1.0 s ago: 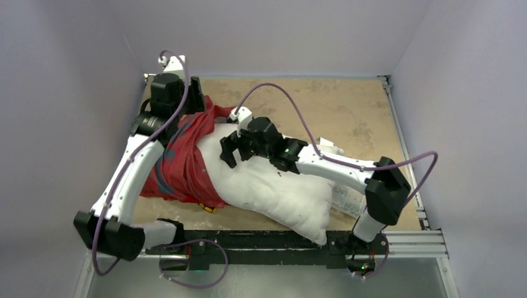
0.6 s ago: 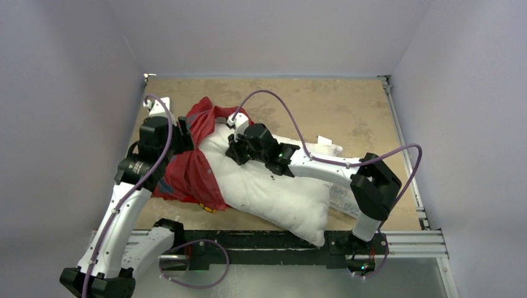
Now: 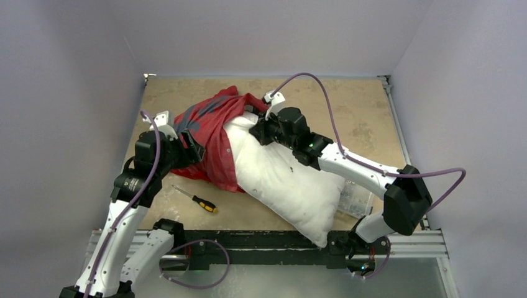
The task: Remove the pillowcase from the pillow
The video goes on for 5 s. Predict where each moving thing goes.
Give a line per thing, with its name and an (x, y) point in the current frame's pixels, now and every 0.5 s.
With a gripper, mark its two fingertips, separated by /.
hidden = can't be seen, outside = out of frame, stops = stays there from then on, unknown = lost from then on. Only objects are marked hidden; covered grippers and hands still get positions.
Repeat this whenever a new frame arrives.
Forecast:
white pillow: (268, 167) (273, 168) (278, 172) (280, 177) (281, 182) (282, 186) (281, 179) (279, 170) (278, 161) (299, 144) (278, 122)
red patterned pillowcase: (210, 137) (217, 132) (225, 128) (226, 128) (228, 128) (226, 132) (218, 140) (207, 150) (196, 160) (184, 134) (175, 112)
clear plastic box: (352, 193) (357, 195) (364, 196) (366, 196) stops
robot's left gripper: (188, 151)/(204, 148) (205, 156)/(207, 155) (177, 135)/(178, 135) (164, 135)/(171, 132) (169, 109)/(193, 105) (231, 119)/(253, 125) (232, 120)/(233, 120) (182, 113)/(183, 113) (149, 114)/(150, 114) (144, 75)/(145, 74) (148, 59)/(149, 59)
robot's right gripper: (250, 130)/(250, 130) (255, 133)/(255, 133) (280, 124)/(280, 124) (283, 132)/(283, 132) (269, 142)/(269, 142) (260, 149)/(261, 148) (258, 150)/(258, 150) (262, 148)/(263, 147) (283, 132)/(283, 132) (296, 87)/(296, 87) (280, 80)/(280, 80)

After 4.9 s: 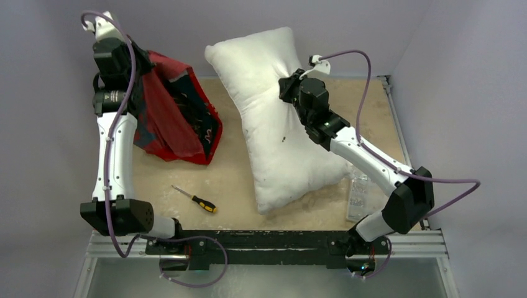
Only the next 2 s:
white pillow: (278, 121) (277, 130) (276, 138) (275, 144) (275, 144)
red patterned pillowcase: (175, 111) (175, 120) (176, 128) (176, 134) (176, 134)
robot's left gripper: (145, 52)/(146, 52) (177, 139)/(178, 139) (163, 139)/(182, 134) (104, 158)/(133, 145) (103, 164)/(132, 149)
robot's right gripper: (281, 79)/(282, 80) (270, 103)/(271, 104) (305, 67)/(326, 78) (366, 83)/(384, 100) (386, 96)/(400, 113)

